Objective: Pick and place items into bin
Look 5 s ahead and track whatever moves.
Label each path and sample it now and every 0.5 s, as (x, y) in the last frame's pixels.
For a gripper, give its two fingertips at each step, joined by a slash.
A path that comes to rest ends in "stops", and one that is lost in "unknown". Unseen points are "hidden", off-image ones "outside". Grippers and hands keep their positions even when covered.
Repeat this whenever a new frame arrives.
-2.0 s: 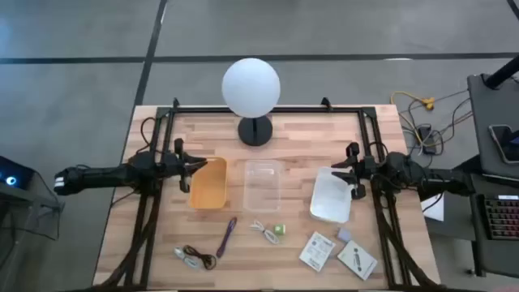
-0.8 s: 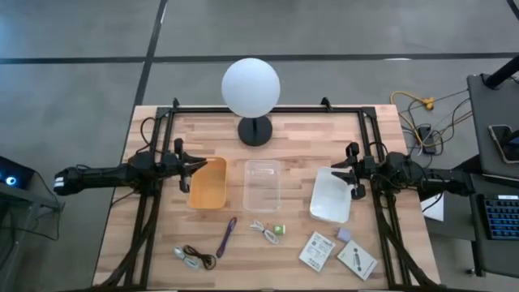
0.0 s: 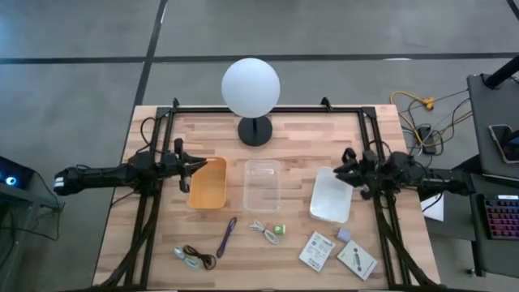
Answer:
purple cable: (227, 236) (227, 236) (227, 236) (227, 236) (227, 236) (227, 236) (227, 236) (227, 236) (229, 237) (217, 213) (204, 181)
robot's left gripper: (207, 161)/(207, 163) (208, 162)/(208, 163) (203, 157)/(202, 158) (191, 137)/(191, 138) (200, 159)/(201, 162) (216, 206)/(217, 209) (224, 244)/(231, 249) (217, 248)/(228, 252) (222, 251)/(223, 252) (216, 227)/(216, 227) (207, 194)/(208, 194)
robot's right gripper: (336, 175)/(334, 172) (309, 172)/(308, 169) (300, 209)/(302, 207) (299, 218)/(300, 217) (301, 220)/(305, 216) (325, 202)/(329, 191) (339, 200)/(342, 188) (339, 200)/(341, 188) (336, 201)/(339, 189) (334, 196)/(338, 186) (332, 194)/(337, 183)

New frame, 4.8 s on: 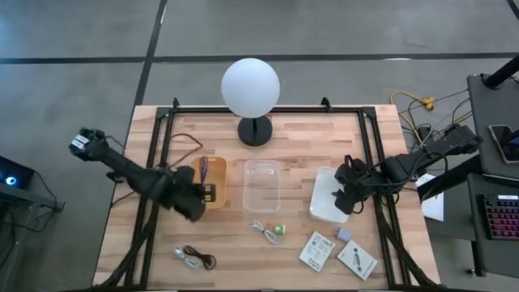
purple cable: (203, 177) (207, 188) stops
black cable: (200, 257) (200, 257) hidden (200, 257) (200, 256) (200, 255) (203, 211) (212, 188) (218, 191) stops
robot's left gripper: (204, 193)/(204, 193) (205, 193)/(211, 192) (209, 265)/(208, 274) (196, 254)/(196, 262) (197, 250)/(195, 258) (193, 255)/(193, 256) (204, 214)/(204, 214) (210, 193)/(212, 192) (205, 233)/(205, 241) (189, 266)/(191, 278) (191, 257)/(193, 268)

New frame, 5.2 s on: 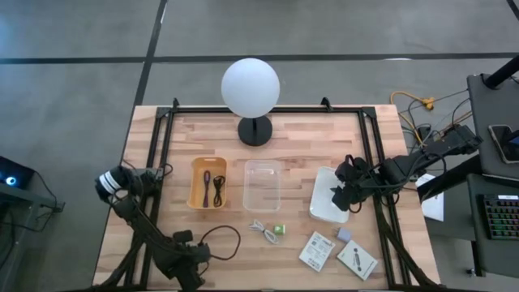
light blue cable: hidden (203, 212) (212, 198) (221, 183) stops
white cable: (264, 232) (264, 232) (264, 232) (264, 232) (264, 232) hidden hidden hidden (213, 187) (217, 185) (217, 185)
robot's left gripper: (193, 263)/(194, 265) (208, 208)/(209, 208) (211, 171)/(213, 171) (228, 197)/(228, 204) (263, 227)/(261, 233) (264, 225)/(261, 234) (260, 226)/(259, 229) (251, 230)/(251, 230) (212, 194)/(212, 194) (207, 184)/(213, 184) (255, 211)/(255, 219)
robot's right gripper: (331, 189)/(337, 179) (331, 189)/(337, 179) (330, 188)/(337, 179) (329, 195)/(334, 185) (331, 201)/(336, 190) (333, 201)/(337, 190) (333, 201)/(337, 190) (332, 199)/(337, 189) (329, 193)/(334, 183) stops

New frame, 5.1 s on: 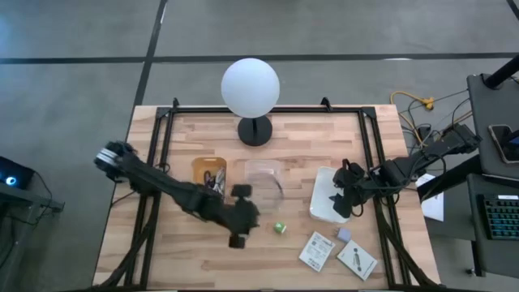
robot's left gripper: (260, 215)/(260, 223) (280, 215)/(278, 225) (284, 222)/(279, 232) (283, 221)/(279, 231) (281, 223)/(278, 230) (282, 226)/(280, 231) (282, 223)/(279, 230) (283, 223)/(280, 234) (281, 224)/(278, 232) (284, 219)/(284, 226) (256, 187)/(262, 192)
robot's right gripper: (329, 198)/(334, 188) (336, 213)/(338, 202) (337, 217)/(339, 205) (336, 219)/(339, 207) (336, 219)/(339, 207) stops

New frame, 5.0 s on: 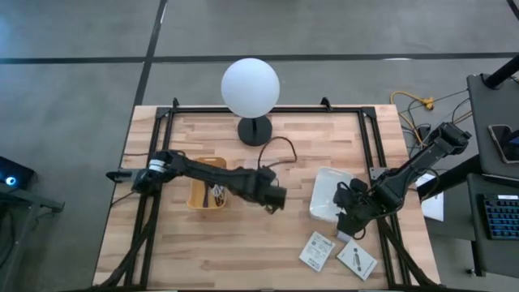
lavender charger: (344, 235) (344, 235) (344, 235) (344, 235) hidden hidden hidden hidden (324, 225) (306, 214) (277, 195)
robot's left gripper: (256, 187)/(262, 192) (258, 184)/(265, 186) (257, 177)/(267, 181) (261, 194)/(262, 205) (257, 193)/(257, 205) (254, 192)/(255, 204) (254, 192)/(256, 204) (253, 190)/(255, 201) (251, 189)/(255, 200) (235, 190)/(243, 197) (218, 185)/(227, 190)
robot's right gripper: (337, 215)/(340, 203) (341, 216)/(345, 204) (348, 225)/(349, 212) (353, 238)/(356, 226) (348, 244)/(352, 228) (340, 241)/(349, 227) (340, 240)/(346, 226) (339, 245)/(342, 236) (332, 247)/(335, 238) (287, 211)/(290, 202) (261, 195)/(266, 187)

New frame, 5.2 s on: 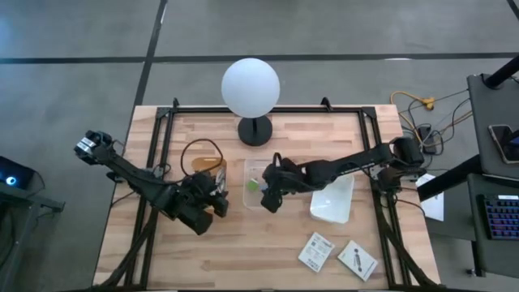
green charger: (252, 185) (252, 185) (252, 185) (252, 185) (252, 185) (251, 184) (251, 184) (251, 184) (251, 184) (249, 180) (247, 176)
white labelled box: (316, 252) (316, 252) (316, 252) (316, 252) (316, 252) (316, 252) (316, 252) (314, 252) (308, 251) (303, 251) (302, 251)
robot's left gripper: (220, 187)/(228, 192) (223, 190)/(231, 196) (254, 215)/(256, 225) (282, 237)/(282, 238) (296, 238)/(296, 238) (298, 238)/(298, 238) (297, 238)/(297, 238) (297, 238)/(297, 238) (295, 237)/(295, 237) (275, 238)/(275, 238) (287, 244)/(287, 244)
robot's right gripper: (262, 190)/(268, 180) (292, 212)/(290, 195) (335, 248)/(333, 231) (341, 267)/(340, 262) (332, 266)/(332, 266) (321, 255)/(321, 255) (317, 254)/(317, 254) (327, 263)/(327, 263) (325, 248)/(325, 248) (316, 246)/(316, 246) (316, 248)/(316, 248)

